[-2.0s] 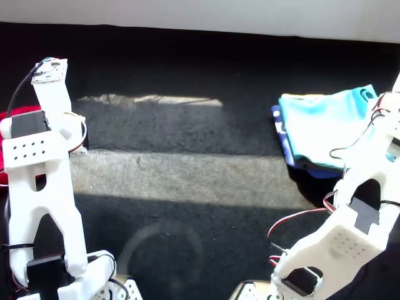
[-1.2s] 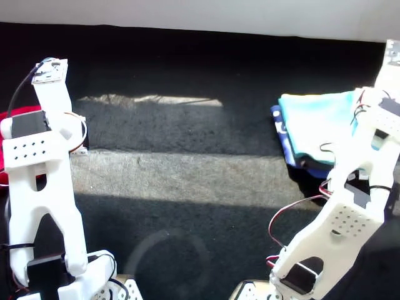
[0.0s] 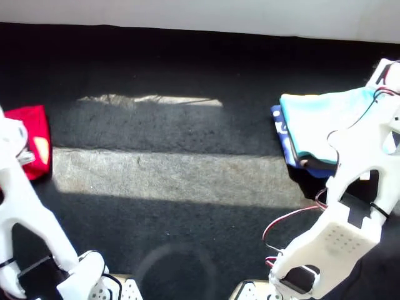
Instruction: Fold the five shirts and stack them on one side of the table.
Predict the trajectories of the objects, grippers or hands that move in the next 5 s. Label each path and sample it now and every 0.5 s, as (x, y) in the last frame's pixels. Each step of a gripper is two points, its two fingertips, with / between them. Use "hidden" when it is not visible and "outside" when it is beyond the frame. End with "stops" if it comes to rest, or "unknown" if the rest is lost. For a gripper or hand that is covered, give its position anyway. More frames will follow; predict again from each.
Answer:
red shirt: (17, 146) (17, 146) (17, 146) (17, 146) (17, 146) (17, 147) (17, 147) (17, 148) (22, 138) (31, 122) (97, 119)
left gripper: (9, 156)/(15, 152) outside outside outside outside outside outside outside outside (38, 81)/(42, 80) (82, 72)/(87, 73)
right gripper: (375, 91)/(395, 99) (353, 91)/(374, 97) (327, 124)/(349, 126) (320, 142)/(341, 144) (313, 160)/(334, 163) (311, 167)/(331, 170) (311, 168)/(331, 171) (311, 169)/(331, 172) (308, 170)/(328, 173) (302, 174)/(322, 176) (300, 175)/(319, 178)

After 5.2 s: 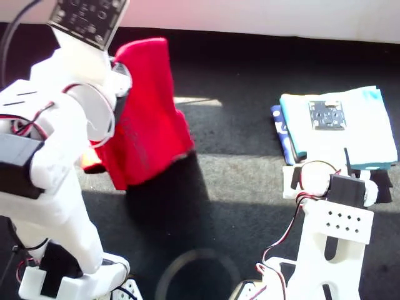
red shirt: (139, 122) (134, 161) (125, 169) (117, 173) (110, 177) (119, 165) (139, 142) (159, 120) (201, 128) (191, 146) (191, 148)
left gripper: (111, 66)/(116, 67) (104, 118)/(108, 119) (49, 176)/(66, 175) (33, 190)/(45, 187) (27, 192)/(33, 189) (31, 173)/(34, 171) (41, 140)/(45, 138) (51, 107)/(56, 106) (66, 145)/(84, 154) (93, 161)/(113, 166) (110, 174)/(129, 179)
right gripper: (300, 175)/(319, 178) (301, 174)/(320, 177) (271, 159)/(291, 157) (209, 146)/(223, 144) (140, 136)/(147, 133) (137, 117)/(141, 114) (178, 92)/(182, 90) (219, 67)/(223, 66) (239, 58)/(244, 56) (245, 111)/(249, 110) (246, 144)/(251, 143)

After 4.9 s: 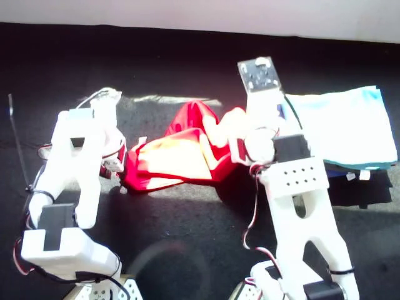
red shirt: (191, 148) (191, 148) (191, 148) (189, 149) (179, 156) (169, 162) (159, 169) (147, 175) (149, 157) (153, 133) (169, 128)
left gripper: (109, 175)/(129, 180) (115, 171)/(128, 175) (118, 171)/(126, 173) (114, 169)/(118, 170) (76, 163)/(80, 163) (39, 157)/(43, 156) (27, 167)/(32, 165) (23, 180)/(27, 178) (20, 162)/(25, 160) (19, 135)/(23, 133) (38, 138)/(42, 137)
right gripper: (246, 143)/(251, 142) (246, 148)/(251, 147) (246, 148)/(251, 147) (247, 147)/(252, 145) (250, 141)/(260, 138) (254, 136)/(268, 131) (216, 137)/(230, 131) (169, 140)/(181, 133) (184, 113)/(193, 108) (215, 78)/(219, 77) (235, 81)/(240, 80)

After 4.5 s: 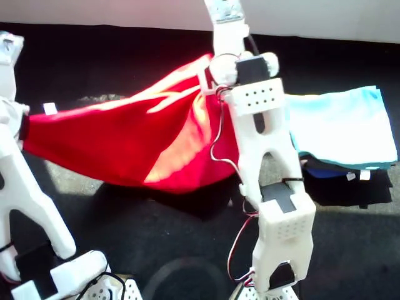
red shirt: (153, 133) (169, 128) (181, 134) (178, 181) (180, 200) (181, 200) (181, 199) (179, 184) (177, 135) (182, 121) (187, 130)
left gripper: (19, 135)/(23, 133) (38, 138)/(42, 137) (56, 149)/(60, 147) (70, 185)/(73, 186) (75, 199)/(79, 201) (75, 199)/(79, 201) (75, 198)/(79, 200) (71, 180)/(75, 181) (55, 120)/(59, 121) (40, 104)/(45, 104) (22, 116)/(27, 116)
right gripper: (215, 78)/(219, 77) (235, 81)/(240, 80) (251, 99)/(256, 98) (252, 177)/(260, 173) (253, 174)/(271, 169) (226, 152)/(240, 147) (216, 160)/(222, 157) (216, 128)/(220, 126) (236, 51)/(241, 50) (251, 24)/(261, 24) (282, 28)/(298, 29)

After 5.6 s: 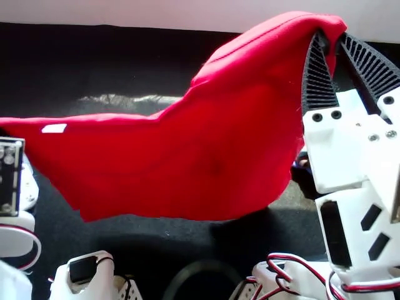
red shirt: (194, 141) (205, 133) (203, 133) (180, 145) (173, 143) (169, 139) (168, 141) (170, 149) (173, 154) (176, 160) (178, 164)
left gripper: (0, 130)/(6, 131) (5, 144)/(11, 144) (11, 145)/(17, 145) (21, 127)/(26, 127) (38, 112)/(42, 112) (56, 97)/(60, 98) (74, 101)/(77, 102) (82, 123)/(85, 124) (78, 137)/(82, 138) (77, 158)/(81, 159) (81, 179)/(85, 180)
right gripper: (320, 31)/(342, 34) (332, 40)/(356, 45) (324, 38)/(347, 43) (288, 18)/(305, 20) (262, 31)/(274, 31) (239, 51)/(246, 51) (225, 72)/(229, 71) (229, 85)/(233, 84) (238, 92)/(243, 90) (246, 108)/(250, 107) (253, 140)/(257, 138)

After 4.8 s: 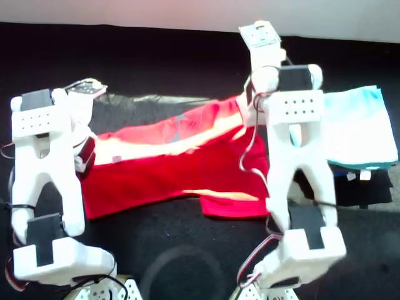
red shirt: (178, 163) (177, 165) (176, 167) (175, 169) (175, 169) (175, 154) stops
left gripper: (79, 172)/(83, 173) (84, 190)/(88, 191) (77, 173)/(88, 178) (71, 156)/(88, 166) (94, 167)/(111, 172) (91, 145)/(105, 149) (80, 134)/(94, 139) (79, 148)/(94, 154) (78, 162)/(93, 168) (81, 176)/(99, 180) (82, 179)/(101, 182)
right gripper: (251, 116)/(256, 115) (256, 175)/(260, 174) (259, 166)/(270, 164) (262, 156)/(280, 154) (227, 137)/(242, 134) (225, 119)/(239, 116) (232, 109)/(247, 107) (225, 125)/(241, 122) (218, 141)/(234, 137) (219, 170)/(235, 165) (217, 166)/(233, 160)

